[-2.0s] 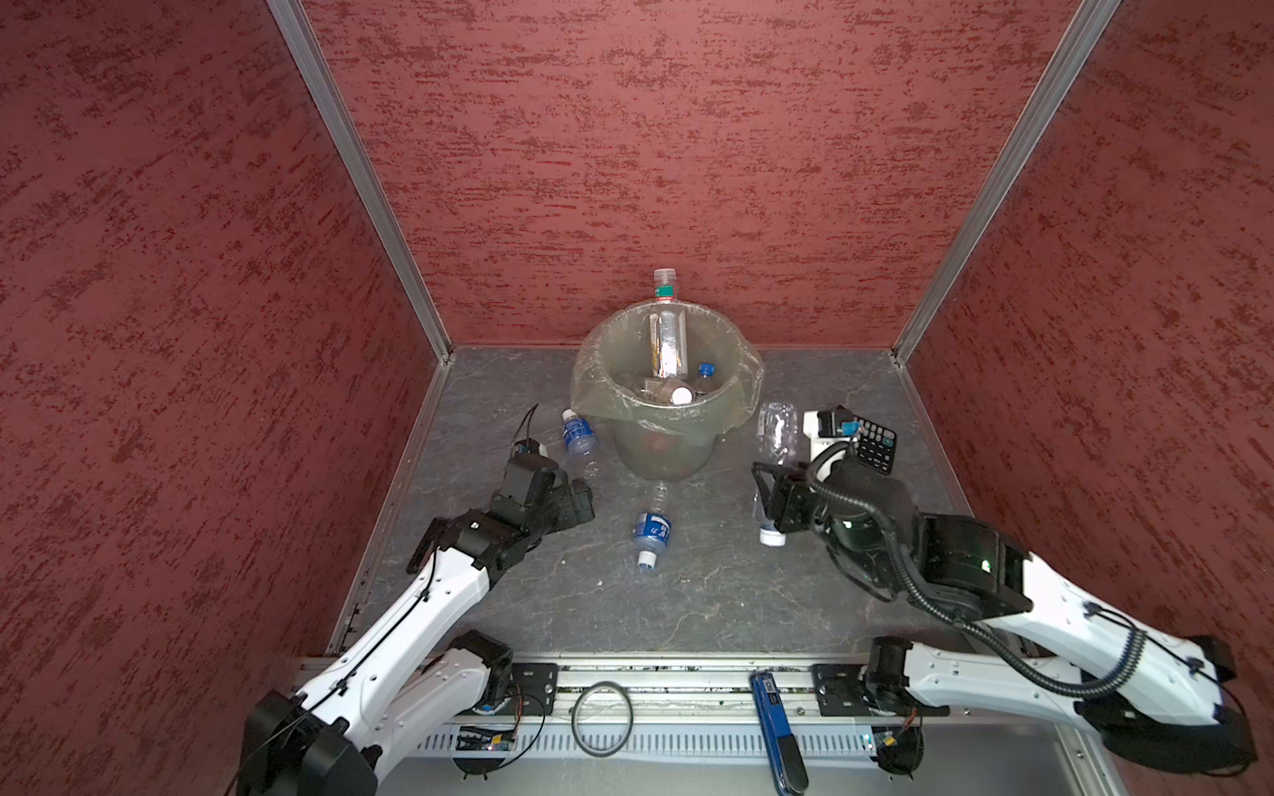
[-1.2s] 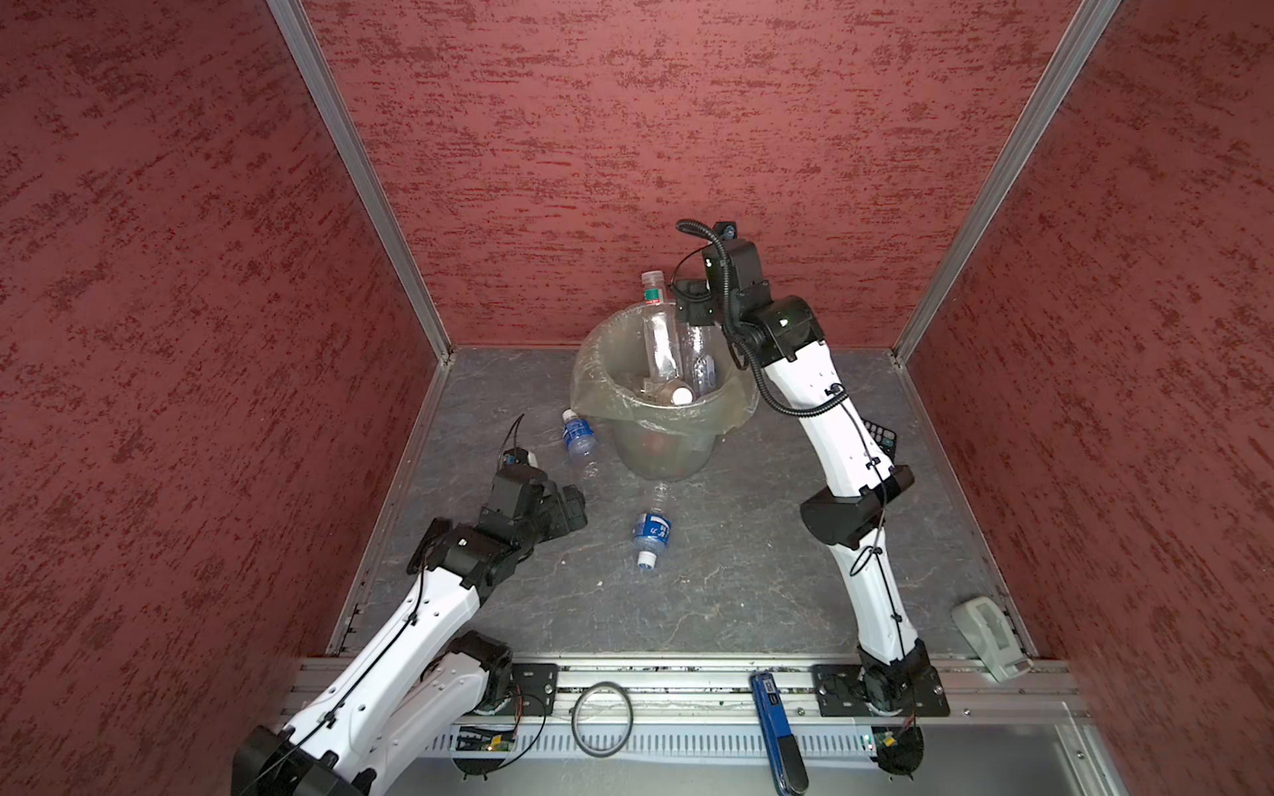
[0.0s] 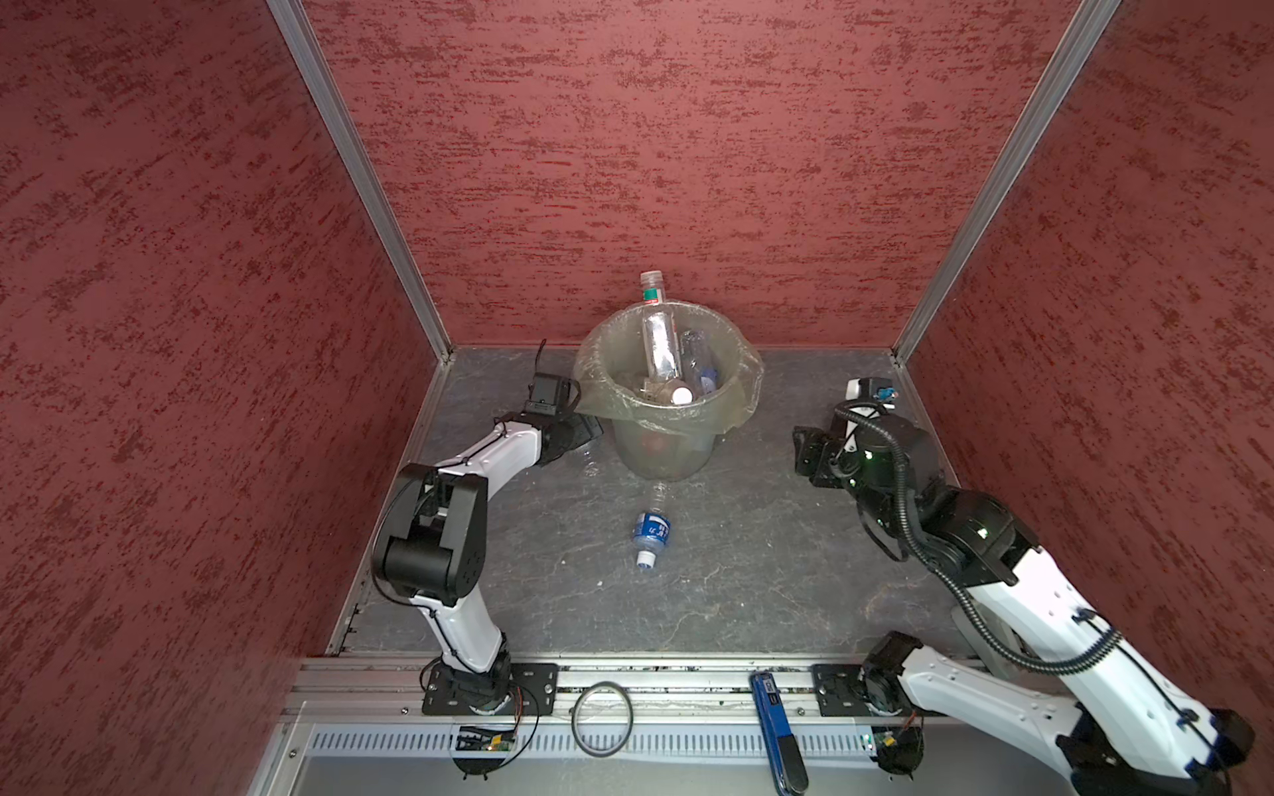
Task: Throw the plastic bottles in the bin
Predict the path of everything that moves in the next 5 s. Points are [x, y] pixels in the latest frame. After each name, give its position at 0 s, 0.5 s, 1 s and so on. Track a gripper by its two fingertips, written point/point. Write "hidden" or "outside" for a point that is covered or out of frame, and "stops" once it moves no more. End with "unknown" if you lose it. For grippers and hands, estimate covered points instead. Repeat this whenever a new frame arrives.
blue-label plastic bottle: hidden hidden [549, 442] [541, 418] [633, 310] [627, 352] stops
blue-label plastic bottle: [653, 527] [653, 527] [653, 527] [653, 527] [653, 527] [653, 527] [653, 527] [654, 528] [676, 532] [721, 511] [733, 401]
robot's left gripper: [555, 446]/[594, 425] [559, 465]/[588, 450] [554, 473]/[582, 464] [540, 439]/[571, 433] [601, 297]/[654, 291] [573, 323]/[634, 319] [511, 444]/[566, 431] [513, 509]/[561, 490] [522, 515]/[567, 495] [543, 524]/[586, 508] [554, 522]/[598, 511]
robot's right gripper: [796, 430]/[843, 432] [801, 433]/[835, 435] [793, 471]/[822, 473] [782, 493]/[809, 495] [771, 489]/[799, 490] [736, 497]/[771, 496] [650, 515]/[697, 506] [633, 515]/[671, 510] [659, 529]/[687, 523] [709, 514]/[740, 506] [729, 362]/[768, 360]

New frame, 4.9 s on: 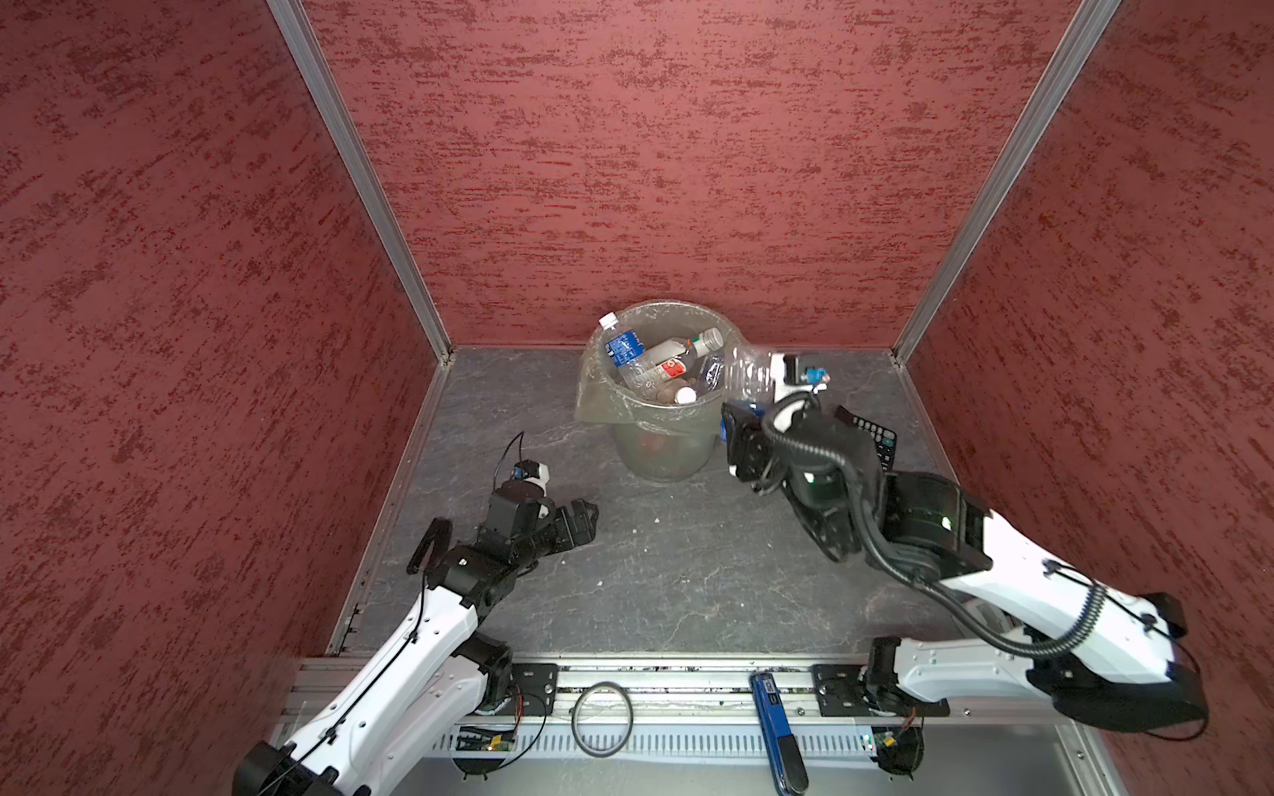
blue-label plastic bottle: [746, 412] [678, 356] [664, 347] stops
robot's left gripper: [553, 522]/[597, 511] [549, 518]/[594, 507] [550, 517]/[596, 506] [540, 479]/[586, 466] [516, 464]/[563, 448] [495, 444]/[544, 431] [494, 458]/[538, 452] [508, 445]/[552, 446] stops
robot's right gripper: [727, 405]/[765, 400] [669, 278]/[726, 277] [747, 306]/[816, 302] [802, 440]/[862, 442] [831, 452]/[885, 467] [845, 427]/[895, 445] [836, 445]/[887, 452] [830, 443]/[880, 447] stops

